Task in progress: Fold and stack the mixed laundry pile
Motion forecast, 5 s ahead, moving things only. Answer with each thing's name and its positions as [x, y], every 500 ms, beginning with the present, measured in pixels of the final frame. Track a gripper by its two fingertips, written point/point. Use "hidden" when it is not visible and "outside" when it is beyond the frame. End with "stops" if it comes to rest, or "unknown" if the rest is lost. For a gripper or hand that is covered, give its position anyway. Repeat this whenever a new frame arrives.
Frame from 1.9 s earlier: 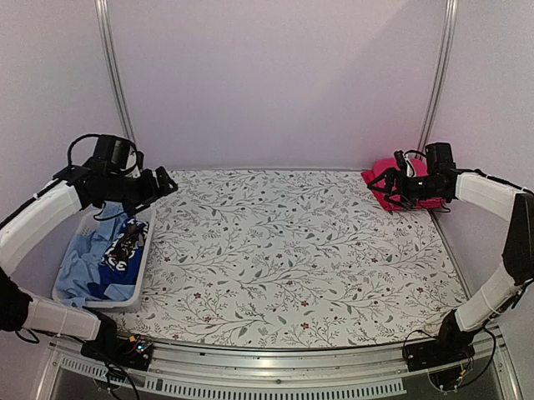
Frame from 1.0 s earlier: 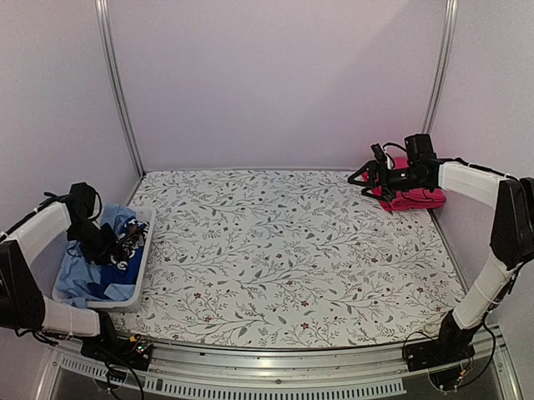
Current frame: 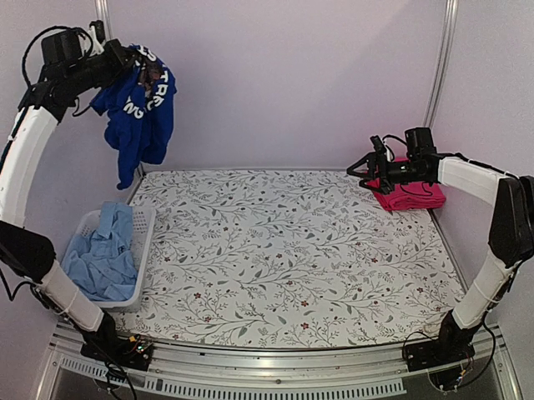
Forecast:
dark blue printed T-shirt: [139, 108] [301, 219] [335, 243] [335, 243] [335, 243] [335, 243] [334, 241] [321, 168] [322, 209] [325, 235] [325, 235]
robot's left gripper: [139, 55]/[139, 55] [232, 126]/[241, 120] [222, 193]/[241, 187] [230, 197]/[249, 193] [207, 202]/[227, 193] [203, 197]/[222, 187] [201, 201]/[221, 191] [201, 199]/[221, 189] [210, 194]/[229, 186] [239, 198]/[258, 194] [249, 214]/[264, 208]
robot's right gripper: [348, 172]/[359, 184] [354, 177]/[366, 190] [351, 200]/[366, 209] [323, 225]/[334, 229] [272, 160]/[275, 162] [306, 207]/[328, 205] [317, 223]/[318, 223] [304, 82]/[305, 83] [386, 171]/[400, 182] [328, 197]/[344, 200] [287, 230]/[308, 225]

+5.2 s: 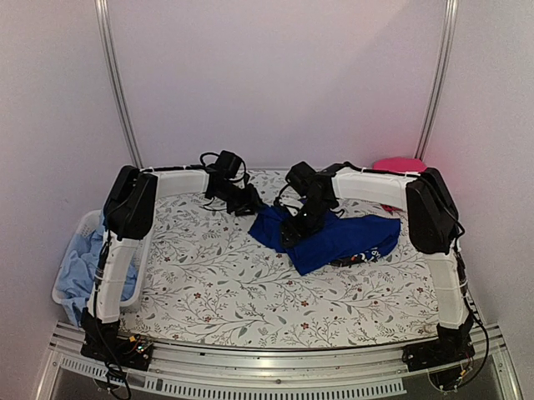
dark blue printed T-shirt: [325, 235] [325, 234] [304, 227] [303, 206] [294, 155] [275, 143] [283, 148] [285, 90] [282, 215] [280, 226] [281, 226]
robot's left gripper: [255, 212]/[264, 208] [251, 218]/[251, 218] [224, 198]/[224, 198] [213, 198]/[213, 198] [184, 78]/[184, 78] [157, 34]/[157, 34] [190, 62]/[190, 62] [175, 37]/[175, 37] [185, 213]/[196, 208] [186, 226]/[202, 219] [217, 249]/[236, 251]
robot's right gripper: [283, 246]/[301, 237] [297, 237]/[302, 235] [324, 232]/[325, 232] [346, 212]/[346, 212] [394, 73]/[395, 74] [413, 40]/[414, 41] [379, 71]/[380, 72] [399, 57]/[399, 58] [391, 191]/[400, 209] [364, 201]/[378, 213] [339, 245]/[354, 251]

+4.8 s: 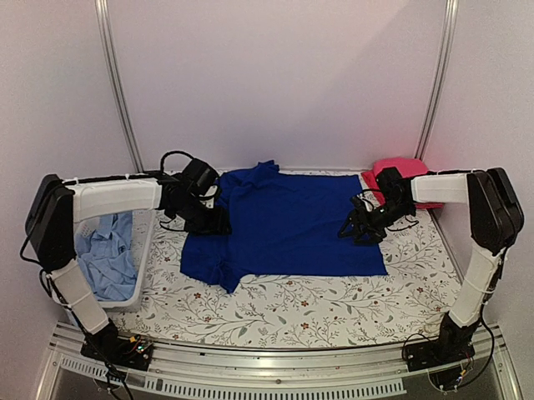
dark blue printed T-shirt: [280, 226] [281, 227] [278, 240] [277, 244] [277, 248] [279, 253] [279, 255] [279, 263] [279, 282] stops
robot's left gripper: [213, 234]/[232, 233] [202, 283]/[205, 283] [182, 314]/[201, 315] [229, 286]/[239, 288] [226, 313]/[237, 319] [260, 327]/[266, 334] [224, 240]/[237, 239] [201, 280]/[212, 280] [195, 260]/[212, 257] [208, 219]/[219, 217] [194, 234]/[203, 232]
robot's right gripper: [339, 235]/[354, 242] [341, 250]/[355, 256] [348, 262]/[363, 273] [353, 243]/[368, 253] [354, 255]/[368, 265] [355, 258]/[369, 267] [348, 243]/[362, 250] [354, 266]/[366, 275] [358, 246]/[372, 258] [348, 226]/[360, 234] [348, 229]/[360, 237]

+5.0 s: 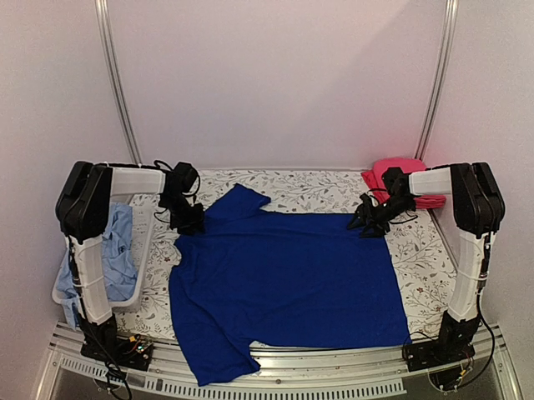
robot's left gripper: [193, 234]/[203, 231] [209, 174]/[223, 171] [208, 198]/[221, 196] [206, 202]/[218, 202] [204, 206]/[216, 205] [215, 204]/[225, 205] [218, 200]/[218, 200] [212, 185]/[212, 185] [204, 210]/[204, 210] [207, 238]/[207, 238] [206, 227]/[206, 227]
robot's right gripper: [348, 228]/[360, 236] [364, 193]/[376, 199] [368, 212]/[381, 215] [365, 213]/[375, 214] [366, 212]/[367, 212] [366, 212]/[367, 212] [366, 210]/[367, 210] [365, 203]/[366, 203] [373, 210]/[374, 211] [379, 237]/[380, 237] [381, 219]/[382, 219]

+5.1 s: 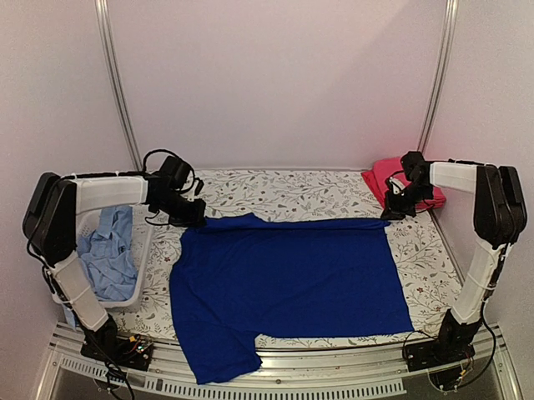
robot's left gripper: [205, 224]/[205, 224] [206, 248]/[208, 248] [198, 214]/[208, 212] [205, 223]/[216, 221] [212, 224]/[212, 224] [216, 214]/[216, 214] [217, 218]/[217, 218] [216, 217]/[216, 217] [207, 212]/[207, 212] [207, 246]/[207, 246] [205, 263]/[212, 264]
robot's right gripper: [383, 218]/[383, 219] [383, 237]/[386, 237] [378, 215]/[391, 219] [372, 215]/[383, 219] [324, 196]/[334, 200] [263, 207]/[271, 211] [251, 219]/[259, 223] [247, 222]/[248, 222] [250, 221]/[251, 221] [253, 264]/[254, 264] [259, 266]/[266, 267]

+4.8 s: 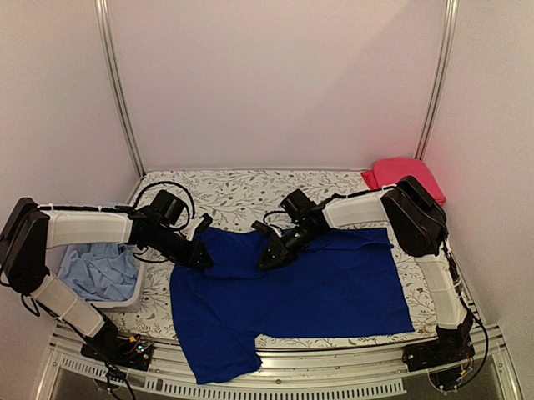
robot's left gripper: [211, 264]/[213, 265] [205, 215]/[215, 215] [204, 238]/[212, 236] [189, 225]/[200, 222] [250, 227]/[260, 230] [249, 245]/[258, 250] [248, 250]/[249, 250] [247, 241]/[247, 241] [241, 246]/[249, 250] [194, 218]/[207, 218] [182, 234]/[193, 233]
robot's right gripper: [257, 269]/[260, 270] [291, 226]/[299, 229] [348, 234]/[361, 239] [354, 225]/[366, 230] [371, 227]/[383, 233] [372, 242]/[379, 246] [375, 244]/[376, 244] [376, 237]/[377, 237] [373, 234]/[385, 240] [368, 220]/[379, 226] [371, 228]/[372, 228]

